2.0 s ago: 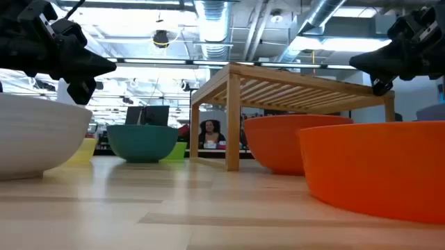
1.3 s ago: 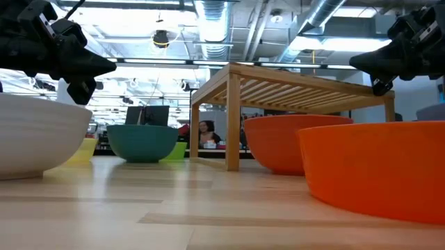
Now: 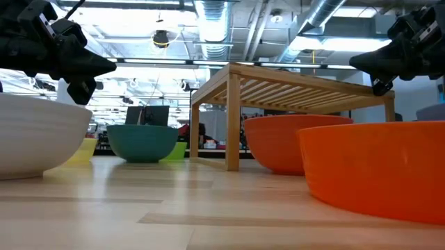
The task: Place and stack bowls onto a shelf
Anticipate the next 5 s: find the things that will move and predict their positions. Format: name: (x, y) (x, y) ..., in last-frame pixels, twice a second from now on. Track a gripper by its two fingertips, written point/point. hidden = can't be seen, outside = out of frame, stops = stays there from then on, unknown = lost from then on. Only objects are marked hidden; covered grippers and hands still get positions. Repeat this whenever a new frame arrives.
gray-blue bowl: (444, 129) (444, 129) (444, 129) (444, 129) (444, 129) (444, 129) (443, 120) (442, 96) hidden (330, 44) (324, 64)
bright orange plastic bowl: (402, 172) (402, 172) (402, 172) (402, 172) (402, 172) (402, 172) (399, 172) (389, 172) stops
robot's right gripper: (350, 64)/(349, 66) (350, 64)/(349, 66) (350, 45)/(349, 48) outside outside outside outside outside outside (352, 52)/(353, 52) (346, 74)/(347, 75)

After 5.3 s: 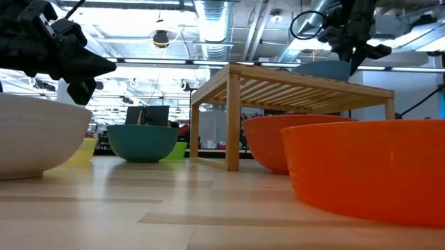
translucent turquoise bowl: hidden hidden hidden hidden hidden hidden hidden hidden hidden (281, 18) (270, 53)
robot's right gripper: (341, 73)/(348, 75) (344, 64)/(351, 67) (354, 6)/(357, 14) outside outside outside outside outside outside (270, 11)/(270, 12) (262, 72)/(262, 72)

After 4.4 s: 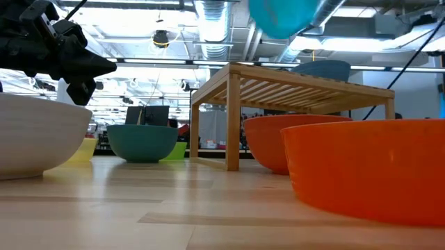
translucent turquoise bowl: (284, 10) (272, 46) (263, 75) stops
dark green bowl: (143, 142) (143, 142) (143, 142) (143, 142) (143, 142) (143, 142) (143, 142) (143, 142) (143, 142) (163, 101) (188, 49)
robot's left gripper: (114, 69)/(114, 69) (114, 69)/(114, 69) (114, 69)/(114, 69) (114, 69)/(114, 69) (119, 67)/(119, 67) (125, 52)/(124, 49) (127, 64)/(135, 54) (106, 115)/(121, 110) (109, 133)/(123, 130) (123, 120)/(123, 120) (143, 26)/(143, 26)
robot's right gripper: outside (262, 71)/(262, 71) (256, 56)/(256, 58) outside/(278, 10) outside/(314, 2) outside/(303, 1) outside outside/(303, 2) outside/(301, 7) outside outside

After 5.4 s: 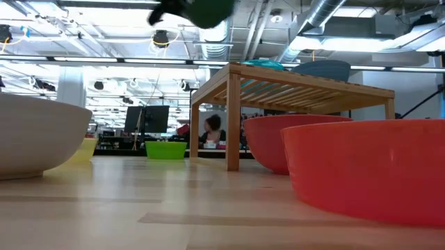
dark green bowl: (209, 7) (281, 19) (311, 46) (321, 67) (325, 67) stops
robot's left gripper: (198, 19)/(198, 19) (266, 41)/(266, 41) (290, 55)/(290, 55) (285, 57)/(291, 50) outside outside outside outside outside stops

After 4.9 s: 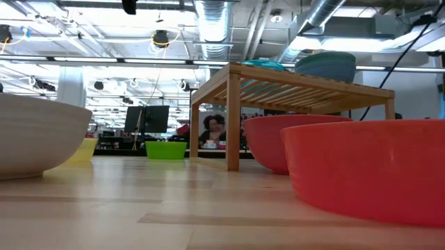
translucent purple bowl: hidden hidden (251, 30) (254, 40) (256, 51) (258, 55) (258, 58) (257, 62) (259, 70) stops
robot's right gripper: outside outside (271, 43)/(271, 43) (278, 58)/(281, 60) (277, 56)/(281, 58) (276, 56)/(279, 58) (274, 55)/(278, 58) (272, 54)/(278, 59) (273, 38)/(286, 50) (295, 11)/(302, 28) (321, 16)/(332, 37)

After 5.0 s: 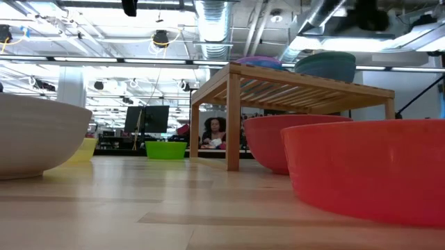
rounded red bowl: (298, 144) (298, 144) (298, 144) (321, 112) (340, 39) (320, 18) (326, 45) (326, 52) (325, 59) stops
robot's right gripper: (321, 16)/(332, 37) (342, 99)/(362, 106) (335, 132)/(357, 133) (347, 133)/(349, 133) (341, 19)/(341, 20) (353, 27)/(353, 28) (344, 54)/(345, 54) (344, 54)/(347, 55) (336, 53)/(346, 57) (342, 36)/(354, 41) (341, 43)/(342, 43)

